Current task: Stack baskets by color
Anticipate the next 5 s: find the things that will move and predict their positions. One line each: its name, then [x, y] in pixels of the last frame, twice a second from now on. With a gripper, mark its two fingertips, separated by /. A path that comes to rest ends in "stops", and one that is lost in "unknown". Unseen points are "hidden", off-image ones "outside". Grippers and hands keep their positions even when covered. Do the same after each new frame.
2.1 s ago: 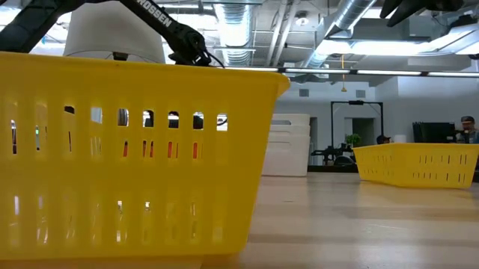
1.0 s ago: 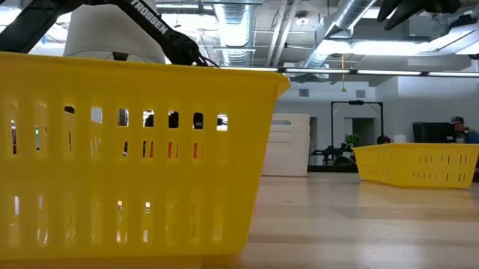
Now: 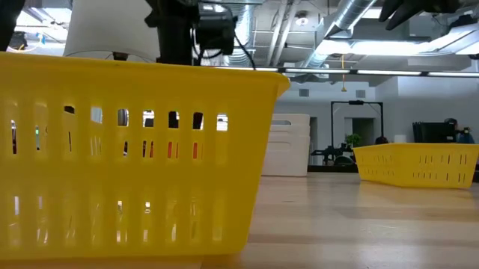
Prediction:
orange slotted basket: hidden hidden hidden [197, 112] [186, 122] [181, 130] [181, 135] [181, 140] [182, 150] [182, 155] [182, 156]
robot's left gripper: [178, 138]/[196, 138] [179, 152]/[193, 151] [196, 140]/[196, 140] [175, 87]/[175, 87] [171, 110]/[171, 110] [167, 117]/[167, 117] [169, 119]/[169, 119] [168, 127]/[168, 127] [171, 131]/[173, 131] [175, 124]/[190, 125] [180, 122]/[183, 122]

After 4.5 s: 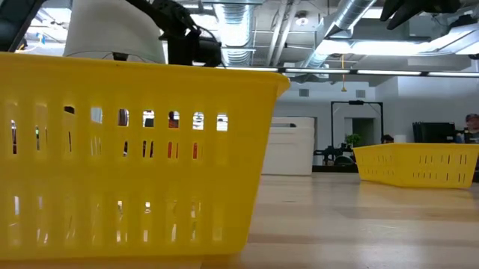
white plastic bin: [284, 146] [285, 146] [285, 146] [285, 146] [285, 146] [289, 146] [295, 146] stops
robot's left gripper: [175, 124]/[190, 125] [180, 122]/[183, 122] [169, 138]/[169, 138] [202, 119]/[202, 119] [247, 126]/[247, 126] [253, 136]/[253, 136] [264, 143]/[264, 143] [272, 111]/[272, 111] [256, 63]/[272, 47] [139, 32]/[173, 12] [70, 59]/[122, 41]
robot's right gripper: [381, 21]/[389, 29] [381, 21]/[389, 29] [382, 21]/[389, 29] [382, 21]/[389, 29] [381, 24]/[388, 33] [382, 24]/[390, 33] [381, 23]/[388, 32] [402, 38]/[412, 44] [455, 70]/[463, 73] outside outside

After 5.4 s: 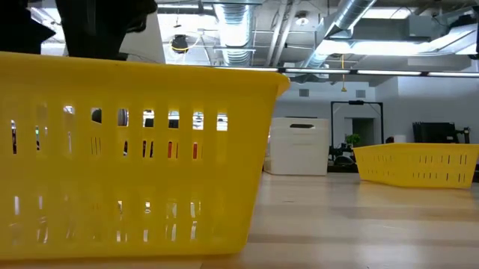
yellow slotted basket: [129, 157] [123, 150] [212, 89] [237, 101] [236, 119] [234, 133] [238, 139] [240, 146] [241, 156] stops
yellow slotted basket: hidden hidden [229, 160] [229, 160] [229, 160] [229, 160] [234, 160] [239, 161] stops
robot's left gripper: [30, 115]/[89, 105] [60, 138]/[70, 136] [180, 77]/[180, 77] [220, 93]/[220, 93] [211, 105]/[211, 105] [215, 121]/[215, 121] [223, 131]/[223, 131] [224, 132]/[229, 130] [221, 127]/[235, 122] [251, 96]/[263, 88] [222, 42]/[236, 33]
robot's right gripper: outside outside outside [461, 62]/[466, 67] [441, 67]/[449, 71] [433, 68]/[442, 72] [434, 68]/[442, 72] [434, 68]/[442, 72] [434, 68]/[442, 72] [426, 86]/[434, 87] [384, 146]/[389, 142]

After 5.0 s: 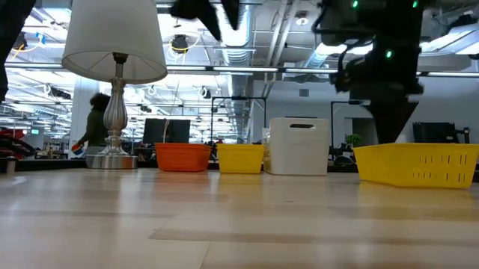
yellow slotted basket: [416, 164] [329, 163] [328, 163] [328, 163] [378, 164] [390, 164] [390, 164] [377, 163] [361, 161] [344, 161] [328, 161]
robot's left gripper: [222, 42]/[236, 33] outside [205, 23]/[224, 14] [265, 114]/[285, 102] [275, 155]/[295, 143] [296, 155]/[316, 140] [298, 151]/[318, 136] [285, 151]/[306, 137] [291, 137]/[310, 123] [287, 139]/[307, 125] [272, 148]/[284, 142]
robot's right gripper: [384, 146]/[389, 142] [300, 101]/[302, 112] [362, 40]/[366, 51] [386, 20]/[390, 32] [391, 33]/[395, 43] [388, 44]/[393, 53] [435, 146]/[441, 148] [382, 117]/[386, 127] [400, 146]/[403, 152] [380, 145]/[383, 152] [376, 141]/[378, 148]

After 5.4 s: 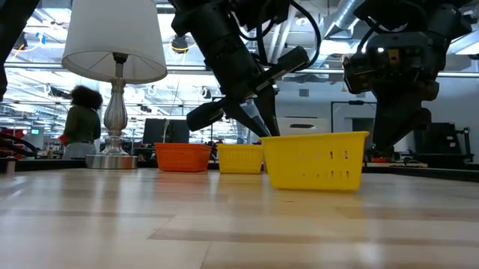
yellow slotted basket: [314, 161] [309, 158] [305, 154] [292, 132] [261, 103] [245, 122] [243, 147] [243, 151] [243, 154] stops
robot's left gripper: [276, 145]/[278, 145] [270, 150]/[286, 142] [279, 158]/[280, 157] [259, 136]/[259, 136] [239, 88]/[239, 88] [220, 121]/[220, 121] [223, 138]/[223, 138] [221, 139]/[232, 136] [212, 107]/[229, 103] [93, 49]/[110, 42] outside
robot's right gripper: [376, 141]/[379, 148] [367, 134]/[370, 143] [367, 135]/[371, 144] [386, 112]/[391, 123] [379, 86]/[385, 97] [371, 98]/[378, 108] [369, 100]/[376, 109] [370, 100]/[377, 109] [372, 99]/[378, 109] [377, 99]/[382, 109] [380, 98]/[384, 108]

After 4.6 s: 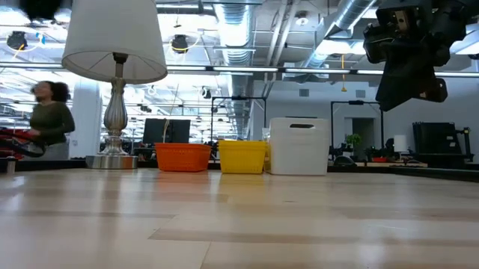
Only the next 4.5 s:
orange slotted basket: hidden hidden hidden hidden hidden hidden [184, 122] [185, 131] [187, 138] [190, 142]
robot's left gripper: [34, 29]/[53, 23] outside outside outside outside [143, 104]/[143, 104] [169, 114]/[169, 114] [170, 119]/[170, 119] [176, 137]/[176, 137] [173, 137]/[184, 134]
robot's right gripper: [378, 99]/[382, 109] [380, 98]/[384, 108] [380, 99]/[384, 108] [383, 98]/[387, 108] [384, 98]/[388, 108] [381, 99]/[385, 109] [372, 101]/[377, 111] [362, 104]/[369, 113] stops

